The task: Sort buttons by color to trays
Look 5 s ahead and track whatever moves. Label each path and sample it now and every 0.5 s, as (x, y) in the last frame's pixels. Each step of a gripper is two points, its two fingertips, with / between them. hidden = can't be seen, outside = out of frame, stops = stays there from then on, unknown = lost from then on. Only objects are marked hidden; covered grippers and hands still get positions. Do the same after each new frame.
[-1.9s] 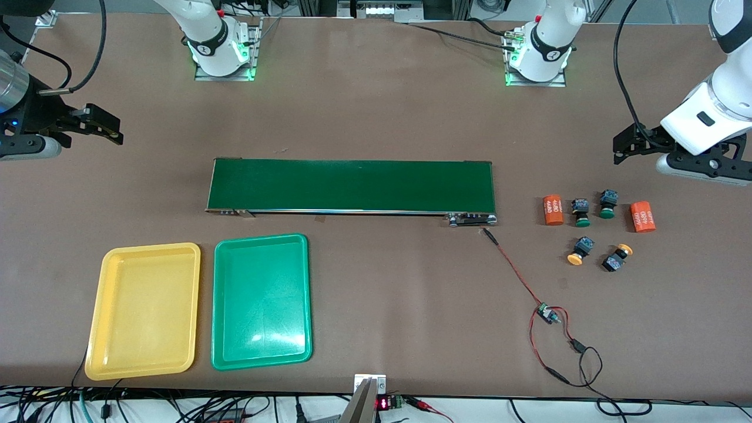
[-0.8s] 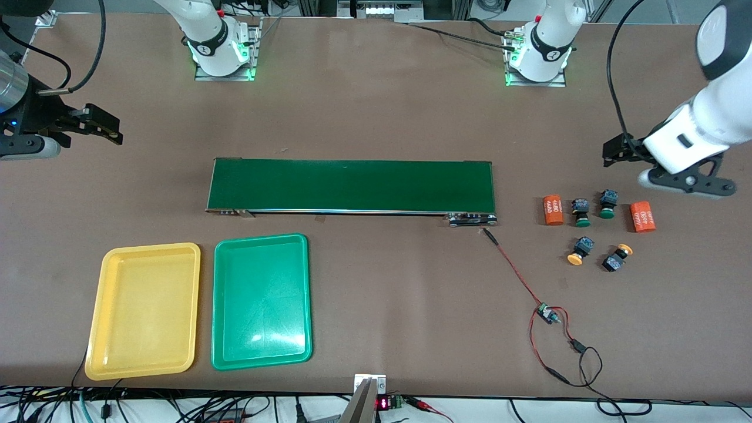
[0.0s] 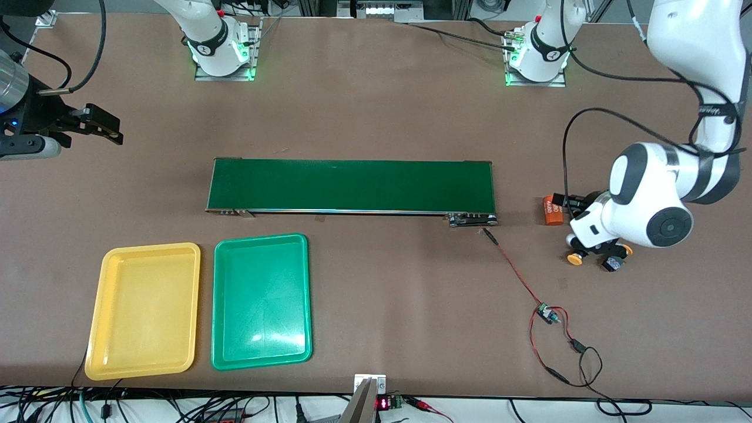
orange cylinder: (553, 210) (553, 210) (558, 209) hidden hidden hidden hidden (453, 187) (446, 186) (439, 186) (431, 186)
robot's left gripper: (557, 199)/(590, 205) (544, 211)/(573, 216) (549, 212)/(564, 215) (528, 198)/(543, 207) (474, 177)/(481, 192) (463, 177)/(465, 194) (467, 169)/(471, 201) (513, 181)/(541, 207) (564, 230)/(596, 249) (563, 244)/(592, 263) (564, 238)/(591, 257)

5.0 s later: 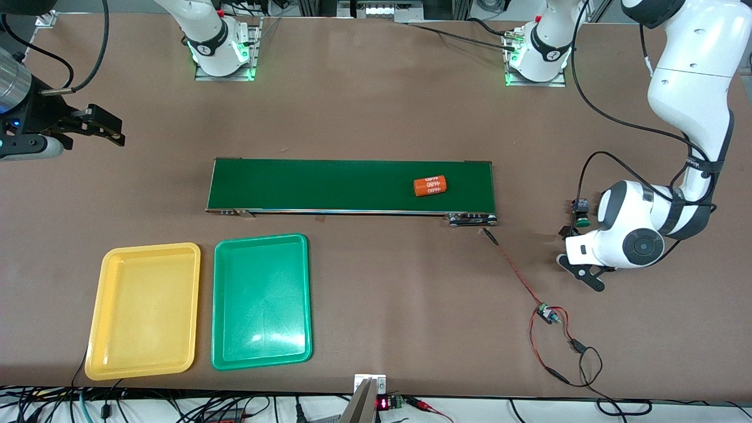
orange cylinder: (430, 186) (423, 185) (415, 184) (407, 184) (399, 184) (392, 183) (384, 183) (376, 183) (368, 183) (361, 183) (353, 183)
yellow push button: hidden hidden hidden hidden hidden hidden (446, 181) (438, 181) (430, 181) (422, 181) (415, 181)
robot's left gripper: (565, 238)/(591, 257) (572, 241)/(589, 253) (568, 241)/(580, 251) (511, 202)/(523, 212) (465, 179)/(480, 181) (445, 175)/(462, 176) (458, 183)/(493, 182) (533, 218)/(570, 211) (577, 236)/(616, 240) (599, 247)/(632, 264) (601, 256)/(630, 275)
robot's right gripper: (73, 145)/(121, 142) (73, 146)/(121, 143) (77, 151)/(125, 148) (86, 159)/(133, 156) (104, 175)/(149, 170) (122, 197)/(168, 190) (103, 199)/(149, 194) (134, 206)/(179, 198) (126, 200)/(170, 194) (128, 196)/(171, 190) (154, 190)/(198, 180)

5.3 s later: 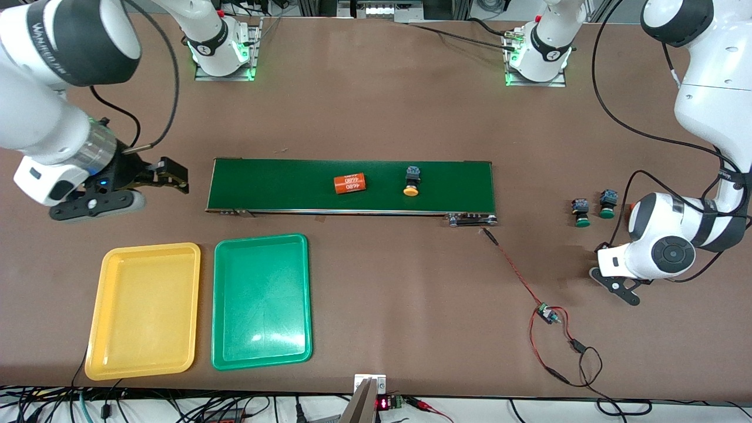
orange cylinder: (349, 183) (342, 183) (334, 183) (327, 183) (319, 183) (312, 183) (305, 183) (298, 183) (291, 182) (283, 182) (277, 182)
yellow push button: (411, 181) (404, 181) (397, 181) (390, 181) (383, 181) (375, 181) (368, 181) (360, 181) hidden (351, 188) (345, 199)
yellow push button: hidden hidden (559, 213) (513, 200) (466, 188) (457, 186) (450, 186) (443, 186) (436, 186) (428, 185) (421, 184)
robot's left gripper: (604, 258)/(625, 273) (601, 253)/(614, 262) (540, 216)/(554, 224) (475, 192)/(489, 197) (455, 189)/(476, 192) (476, 200)/(511, 202) (557, 230)/(596, 227) (600, 223)/(637, 222) (628, 221)/(661, 220) (629, 220)/(650, 221) (633, 217)/(651, 219)
robot's right gripper: (141, 198)/(185, 190) (147, 202)/(188, 195) (146, 203)/(187, 197) (143, 204)/(184, 198) (142, 204)/(185, 197) (198, 198)/(239, 192) (278, 189)/(315, 189) (325, 176)/(359, 179) (337, 176)/(369, 181) (341, 185)/(359, 188) (337, 201)/(348, 204)

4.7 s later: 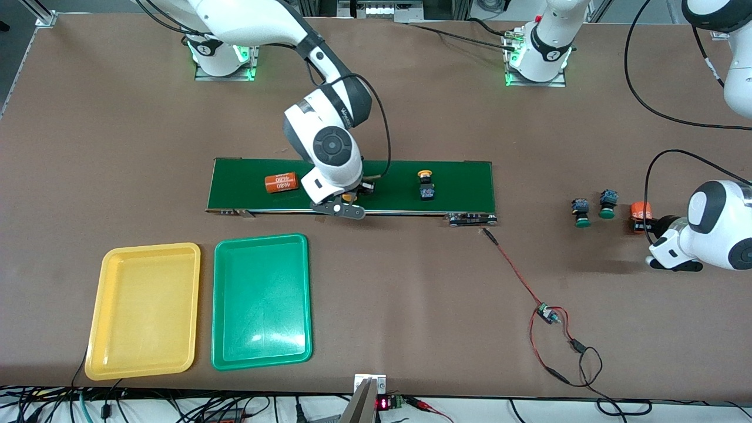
orange cylinder: (281, 182) (274, 182) (267, 182) (259, 182) (252, 182) (244, 182) (237, 183) (231, 185) (223, 187) (214, 188) (201, 193)
yellow push button: (351, 188) (324, 210) (250, 244) (196, 262) (162, 270) (162, 278) stops
yellow push button: (425, 184) (419, 184) (412, 184) (404, 184) (397, 184) (389, 184) (381, 184) (374, 184) (367, 184) (360, 183) hidden
orange cylinder: (643, 216) (629, 204) (568, 178) (504, 174) (490, 184) hidden hidden (439, 179) (435, 181) (428, 184) (419, 180)
robot's left gripper: (632, 220)/(648, 221) (625, 208)/(643, 211) (561, 184)/(580, 186) (488, 175)/(503, 185) (477, 184)/(486, 199) (459, 181)/(464, 198) (462, 175)/(470, 206) (518, 200)/(541, 228) (538, 218)/(574, 224) (563, 219)/(599, 221) (561, 209)/(593, 211)
robot's right gripper: (344, 190)/(355, 193) (325, 209)/(337, 212) (241, 248)/(253, 250) (187, 269)/(200, 269) (153, 278)/(165, 275) (153, 288)/(172, 281) (146, 275)/(183, 266) (204, 239)/(242, 233) (246, 210)/(283, 211) (299, 182)/(335, 185) (322, 185)/(356, 186)

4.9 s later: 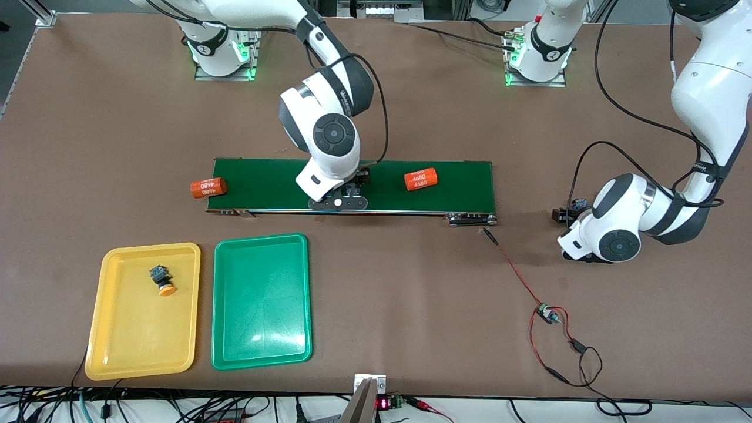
orange cylinder: (208, 188) (180, 208) (177, 211) (177, 211) (177, 211) hidden hidden (177, 211) stops
yellow push button: hidden hidden hidden hidden hidden (221, 231) (151, 256) (122, 272) (128, 282) stops
orange cylinder: (421, 180) (414, 182) (407, 183) (399, 183) (391, 183) (383, 182) (374, 180) (366, 180) (358, 180) (350, 180) (342, 180)
green push button: (580, 213) (577, 212) (576, 211) (567, 210) (559, 209) hidden hidden hidden (444, 181) (437, 181) (429, 181)
robot's left gripper: (562, 211)/(594, 213) (564, 207)/(585, 208) (566, 207)/(584, 209) (565, 208)/(579, 209) (540, 202)/(554, 206) (481, 179)/(493, 188) (465, 175)/(473, 186) (459, 171)/(476, 195) (488, 185)/(515, 211) (543, 204)/(573, 228) (593, 201)/(614, 227)
robot's right gripper: (320, 184)/(354, 184) (324, 192)/(356, 192) (336, 195)/(354, 196) (339, 196)/(353, 197) (290, 216)/(306, 220) (214, 250)/(230, 251) (144, 272)/(161, 270) (119, 285)/(134, 280) (130, 296)/(145, 289) (117, 292)/(149, 277) (135, 259)/(171, 253)

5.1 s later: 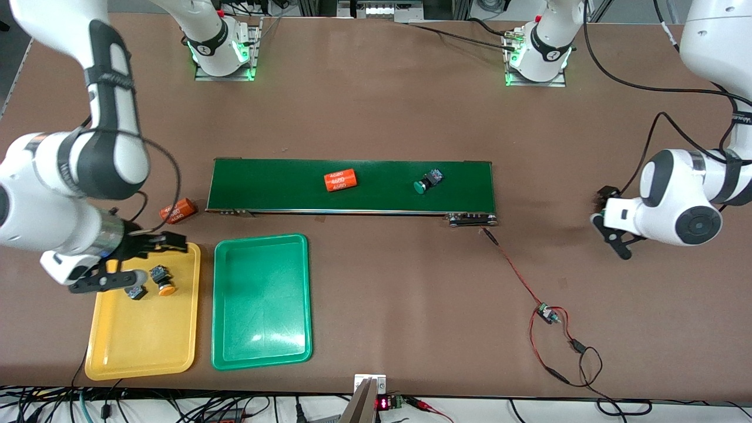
orange cylinder: (340, 180) (332, 180) (324, 180) (317, 180) (309, 180) (302, 180) (295, 180) (288, 180) (280, 180) (272, 179) (266, 179)
green push button: (428, 181) (420, 181) (413, 181) (405, 181) (397, 181) (390, 181) (383, 181) (376, 181) (369, 181) (362, 181) hidden
green push button: (607, 204) (607, 204) (607, 204) (607, 204) hidden hidden hidden hidden (457, 177) (452, 179) (445, 179)
robot's left gripper: (602, 198)/(623, 223) (602, 195)/(631, 207) (600, 195)/(620, 202) (598, 193)/(610, 199) (553, 196)/(563, 207) (494, 179)/(502, 190) (472, 168)/(481, 178) (467, 166)/(481, 179) (470, 166)/(498, 186) (545, 181)/(585, 194) (595, 186)/(640, 193)
robot's right gripper: (148, 253)/(185, 248) (185, 221)/(226, 219) (179, 209)/(221, 211) (177, 189)/(217, 191) (183, 191)/(225, 193) (199, 199)/(241, 198) (232, 202)/(271, 203) (267, 198)/(305, 204) (308, 187)/(342, 198) (323, 181)/(353, 198) (333, 172)/(359, 191)

